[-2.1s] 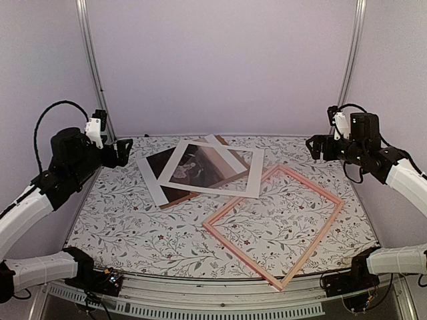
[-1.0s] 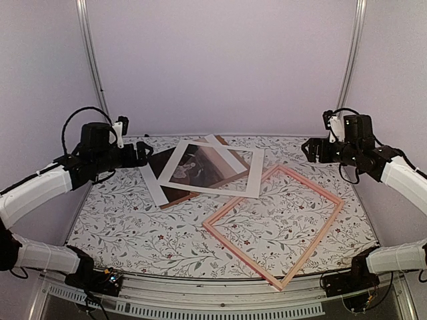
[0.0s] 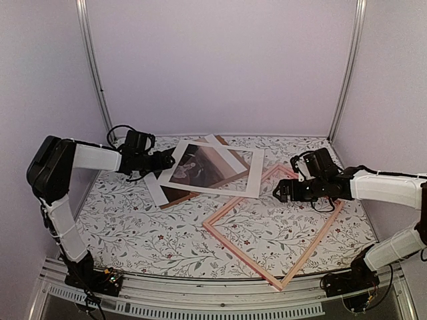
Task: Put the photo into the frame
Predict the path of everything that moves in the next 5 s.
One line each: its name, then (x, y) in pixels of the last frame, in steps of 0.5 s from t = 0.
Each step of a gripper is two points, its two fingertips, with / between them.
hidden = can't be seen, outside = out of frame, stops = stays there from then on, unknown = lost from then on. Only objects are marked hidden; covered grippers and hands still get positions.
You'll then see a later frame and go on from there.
pink wooden frame: (275, 220) (275, 220) (275, 220) (275, 220) (275, 220) (275, 220) (275, 220) (275, 218) (273, 213) stops
white mat board: (214, 168) (214, 168) (211, 171) (207, 175) (203, 179) (202, 181) (202, 181) (200, 181) (197, 180) stops
dark photo with white borders: (189, 169) (189, 169) (185, 173) (179, 180) (172, 188) (169, 192) stops
brown backing board: (195, 171) (195, 171) (191, 174) (184, 181) (178, 189) (175, 193) stops
clear plastic sheet: (225, 175) (225, 175) (224, 175) (221, 177) (219, 179) (218, 179) (218, 179) (217, 179) stops
robot's left gripper: (154, 167)/(174, 161) (156, 169)/(174, 161) (147, 178)/(165, 170) (135, 188)/(153, 179) (123, 203)/(140, 190) (121, 184)/(140, 174) (134, 186)/(155, 179) (139, 186)/(160, 181) (139, 188)/(161, 183) (140, 191)/(161, 186) (140, 192)/(162, 188)
robot's right gripper: (273, 194)/(295, 194) (270, 197)/(292, 198) (268, 182)/(291, 182) (250, 149)/(271, 148) (274, 175)/(295, 176) (312, 181)/(334, 187) (332, 199)/(348, 207) (331, 202)/(339, 206) (323, 175)/(327, 177) (314, 172)/(325, 174) (319, 192)/(332, 197)

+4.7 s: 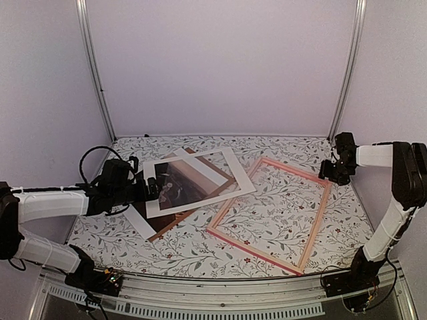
pink wooden frame: (273, 211) (273, 211) (275, 204) (276, 196) stops
white mat board: (195, 180) (195, 180) (192, 179) (190, 179) (189, 179) (189, 179) (189, 179) (188, 178) (187, 179) (187, 182) (186, 185)
clear plastic sheet: (213, 179) (213, 179) (211, 178) (209, 178) (209, 178) (209, 178) (209, 178) (208, 177) (209, 172) (214, 160) (220, 149)
robot's left gripper: (140, 191)/(161, 187) (140, 193)/(162, 190) (140, 194)/(162, 190) (137, 196)/(160, 193) (137, 198)/(160, 195) (136, 196)/(159, 194) (137, 195)/(160, 193) (137, 194)/(160, 191) (137, 182)/(160, 181) (141, 149)/(164, 152) (148, 133)/(169, 144)
robot's right gripper: (320, 176)/(333, 180) (320, 193)/(328, 197) (317, 179)/(321, 181) (310, 169)/(314, 169) (303, 166)/(318, 168) (269, 165)/(283, 166) (257, 185)/(266, 189) (257, 187)/(258, 188) (260, 164)/(260, 164) (275, 146)/(275, 146) (277, 149)/(277, 149)

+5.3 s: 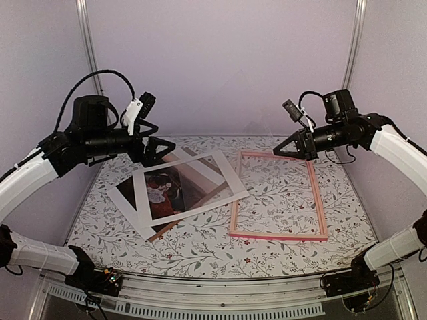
clear plastic sheet: (222, 145) (223, 148) (222, 139) (220, 140) (219, 143) (217, 147) (215, 150) (207, 152) (201, 153) (201, 153) (197, 151)
robot's left gripper: (158, 130)/(175, 147) (171, 129)/(184, 150) (168, 109)/(180, 133) (168, 102)/(178, 127) (171, 102)/(178, 125) (175, 103)/(180, 123) (180, 114)/(179, 129) (180, 129)/(179, 137) (171, 137)/(170, 142) stops
robot's right gripper: (274, 152)/(274, 152) (277, 153)/(277, 153) (286, 153)/(285, 153) (288, 159)/(288, 159) (290, 164)/(290, 164) (289, 168)/(288, 168) (288, 168)/(288, 168) (285, 166)/(285, 165) (281, 160)/(281, 160) (283, 157)/(283, 157) (284, 144)/(290, 141)

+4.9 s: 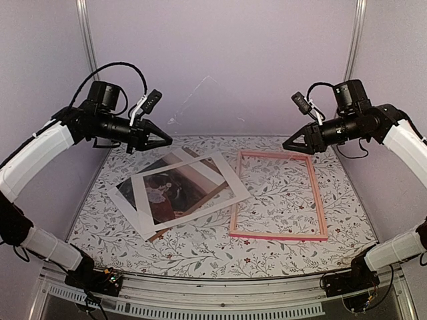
pink wooden frame: (277, 195) (277, 195) (277, 195) (277, 195) (276, 196) (270, 198) (264, 199) stops
white mat board: (186, 189) (186, 189) (186, 189) (186, 189) (186, 189) (180, 191) (173, 192) stops
dark photo with white borders: (165, 191) (165, 191) (165, 191) (165, 191) (165, 191) (160, 192) (154, 192) stops
brown backing board: (171, 193) (171, 193) (171, 193) (171, 193) (171, 193) (166, 193) (160, 193) stops
clear plastic sheet: (199, 152) (186, 147) (182, 144) (181, 141) (180, 141) (178, 142) (176, 143) (188, 151) (199, 160) (206, 172) (203, 170)
robot's left gripper: (171, 141)/(171, 141) (160, 128)/(160, 128) (150, 123)/(150, 123) (148, 126)/(148, 126) (146, 124)/(146, 124) (144, 123)/(144, 123) (144, 130)/(144, 130) (158, 133)/(158, 133) (169, 145)/(169, 145) (174, 156)/(174, 156) (170, 155)/(170, 155)
robot's right gripper: (284, 147)/(288, 144) (304, 147)/(318, 149) (314, 184)/(327, 186) (312, 190)/(321, 192) (314, 192)/(318, 193) (310, 195)/(314, 196) (300, 196)/(309, 197) (302, 182)/(317, 184) (301, 164)/(316, 165) (296, 163)/(311, 163) (298, 165)/(313, 165)

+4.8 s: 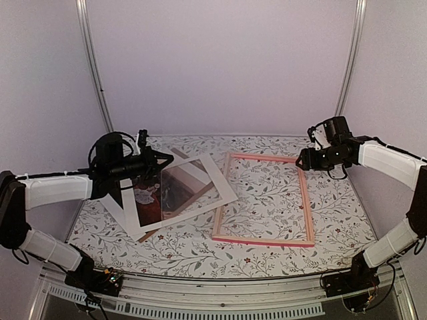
pink wooden frame: (264, 199) (264, 199) (264, 202) (265, 204) (264, 207) (257, 210) (250, 213) stops
white mat board: (173, 192) (173, 192) (173, 193) (173, 193) (171, 196) (164, 198) (156, 200) stops
dark photo with white borders: (154, 192) (154, 192) (154, 192) (153, 192) (151, 192) (143, 193) (135, 194) stops
brown backing board: (160, 193) (160, 193) (160, 193) (160, 193) (157, 193) (150, 194) (142, 195) stops
clear plastic sheet: (205, 173) (200, 165) (201, 164) (201, 163) (204, 164) (216, 175) (229, 185) (244, 193) (250, 198) (249, 202) (248, 205)
robot's left gripper: (172, 158)/(172, 158) (169, 152)/(169, 152) (167, 146)/(167, 146) (166, 145)/(166, 145) (165, 142)/(165, 142) (170, 148)/(170, 148) (195, 162)/(195, 162) (231, 168)/(231, 168) (235, 180)/(235, 180) (232, 180)/(232, 180) (228, 186)/(228, 186)
robot's right gripper: (296, 164)/(311, 164) (299, 174)/(313, 175) (303, 188)/(313, 189) (304, 191)/(307, 192) (302, 199)/(305, 199) (291, 202)/(296, 203) (295, 189)/(307, 192) (322, 171)/(335, 175) (320, 172)/(332, 176) (316, 174)/(327, 178) (311, 178)/(322, 181)

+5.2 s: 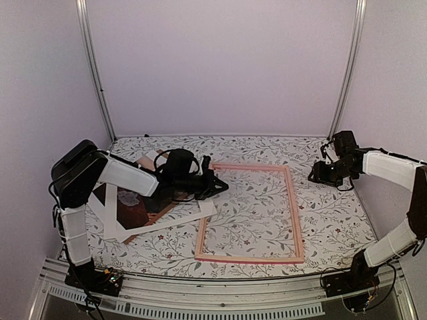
robot's right gripper: (308, 178)/(320, 181) (297, 182)/(312, 184) (295, 184)/(311, 186) (294, 184)/(310, 187) (294, 184)/(310, 187) (294, 185)/(310, 187) (294, 185)/(310, 187) (294, 186)/(310, 188) stops

